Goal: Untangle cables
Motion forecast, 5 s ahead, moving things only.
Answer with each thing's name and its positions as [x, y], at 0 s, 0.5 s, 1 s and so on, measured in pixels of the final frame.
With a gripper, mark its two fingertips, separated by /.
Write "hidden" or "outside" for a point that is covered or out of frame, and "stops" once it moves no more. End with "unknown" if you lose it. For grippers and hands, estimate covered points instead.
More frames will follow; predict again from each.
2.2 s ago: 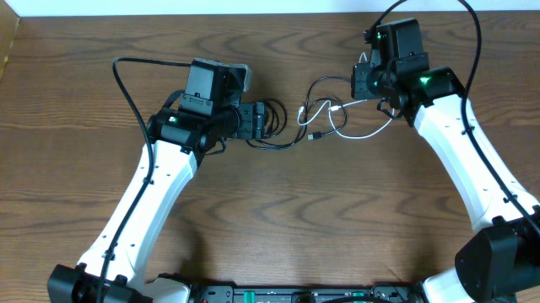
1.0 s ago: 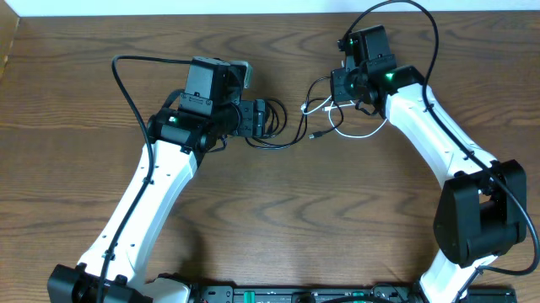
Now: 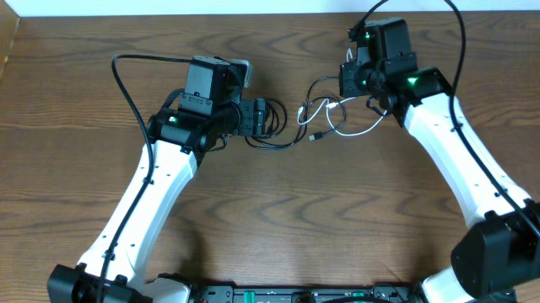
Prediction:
white cable: [345, 105] [343, 106] [342, 106] [340, 106] [339, 106] [340, 106] [342, 106] [339, 86] [360, 73] [361, 91] [346, 104]
robot's left gripper: [237, 106]/[268, 111] [237, 106]/[268, 111] [237, 106]/[268, 111] [237, 106]/[268, 111] [236, 108]/[267, 113] [236, 108]/[267, 113] [240, 112]/[270, 117] [240, 114]/[270, 119] [239, 118]/[269, 123] [243, 119]/[273, 124] [243, 119]/[273, 124]
robot's right gripper: [347, 72]/[347, 72] [348, 75]/[348, 75] [342, 84]/[342, 84] [337, 84]/[337, 84] [335, 84]/[335, 84] [331, 89]/[331, 89] [337, 71]/[337, 71] [364, 34]/[364, 34] [414, 8]/[414, 8] [389, 40]/[389, 40] [344, 74]/[344, 74]

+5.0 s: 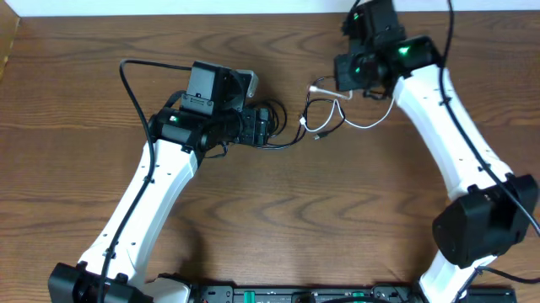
white cable: [346, 104] [323, 108] [322, 108] [326, 107] [329, 105] [333, 109] [335, 111] [333, 111] [325, 98] [325, 89] [341, 92]
robot's right gripper: [344, 74]/[344, 74] [300, 103]/[300, 103] [312, 105]/[331, 103] [323, 99]/[343, 101] [327, 88]/[348, 89] [345, 95]/[367, 98] [340, 100]/[361, 105] [343, 115]/[344, 115] [341, 91]/[341, 91] [403, 24]/[403, 24] [404, 40]/[404, 40]

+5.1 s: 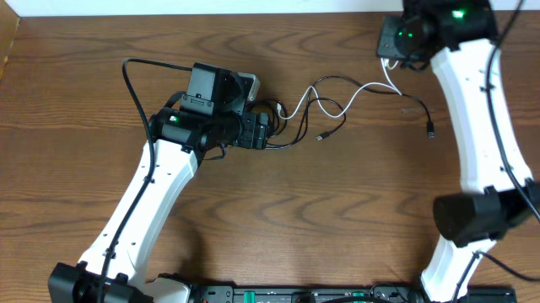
white cable: [344, 93] [344, 93] [348, 109] [348, 109] [348, 109] [348, 109] [348, 109] [346, 109] [342, 88] [344, 77] [397, 57]
robot's right gripper: [397, 48]/[397, 48] [385, 52]/[385, 52] [359, 52]/[386, 55] [339, 98]/[363, 104] [344, 104]/[367, 111] [348, 105]/[362, 109] [352, 112]/[358, 114] [354, 106]/[354, 106] [370, 47]/[370, 47] [369, 28]/[369, 28] [425, 30]/[425, 30]

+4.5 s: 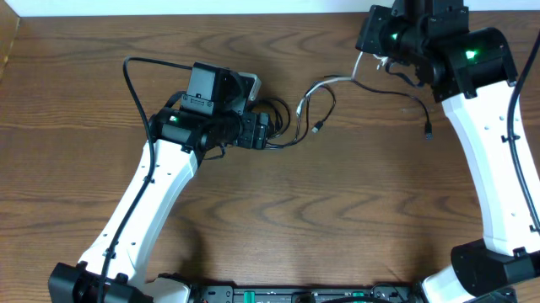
white cable: [344, 77] [397, 57] [370, 66] [474, 88] hidden hidden hidden hidden hidden hidden hidden
robot's left gripper: [243, 121]/[272, 128] [248, 116]/[277, 124] [249, 115]/[278, 124] [250, 114]/[279, 122] [251, 112]/[279, 121] [254, 110]/[282, 118] [254, 109]/[282, 117] [254, 106]/[283, 115] [254, 106]/[283, 115] [255, 102]/[284, 112] [255, 100]/[284, 110]
robot's right gripper: [369, 28]/[369, 28] [425, 30]/[425, 30] [409, 48]/[409, 48] [520, 70]/[520, 70] outside outside outside outside outside outside outside

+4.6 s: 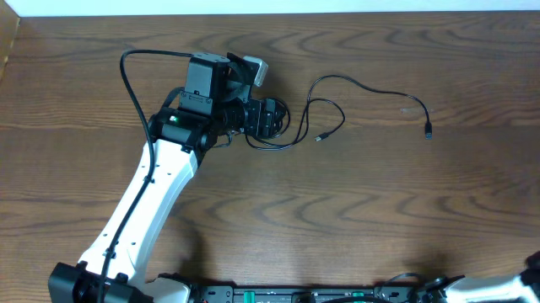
robot's left gripper: [255, 101]/[284, 111] [255, 100]/[284, 110] [239, 103]/[270, 109] [201, 101]/[234, 101] [196, 104]/[230, 100] [209, 102]/[243, 99] [241, 108]/[269, 104] [287, 110]/[314, 114] [282, 110]/[307, 113] [281, 119]/[305, 121] [282, 124]/[299, 124]
robot's right gripper: outside outside [489, 79]/[522, 91] [392, 84]/[441, 83] [343, 106]/[377, 103] [336, 113]/[366, 113] [351, 111]/[383, 113] [365, 114]/[398, 117] stops

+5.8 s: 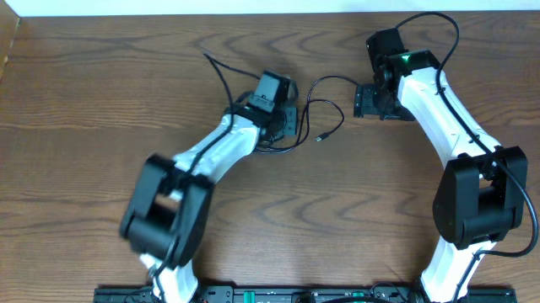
short black cable: [293, 125] [297, 119] [255, 135] [260, 140] [254, 129] [253, 126] [252, 125] [253, 126] [254, 130] [256, 134] [264, 129]
long black cable: [319, 111] [320, 113] [300, 141] [296, 144] [295, 141] [294, 137] [293, 136] [293, 136] [295, 139] [298, 144] [311, 136]
robot's left gripper: [287, 117]/[290, 117] [245, 69]/[248, 69] [158, 92]/[162, 92] [173, 86]/[178, 86] [165, 78]/[169, 77] [160, 80]/[165, 79] [161, 80]/[165, 79] [163, 84]/[168, 83] [165, 84]/[170, 83] [167, 86]/[172, 86] [187, 82]/[192, 82]
robot's right gripper: [363, 111]/[398, 114] [361, 110]/[395, 113] [318, 119]/[348, 113] [290, 137]/[320, 132] [262, 157]/[292, 151] [249, 162]/[276, 157] [246, 155]/[274, 151] [248, 140]/[276, 140] [257, 146]/[274, 146] [267, 147]/[267, 147] [285, 132]/[285, 132]

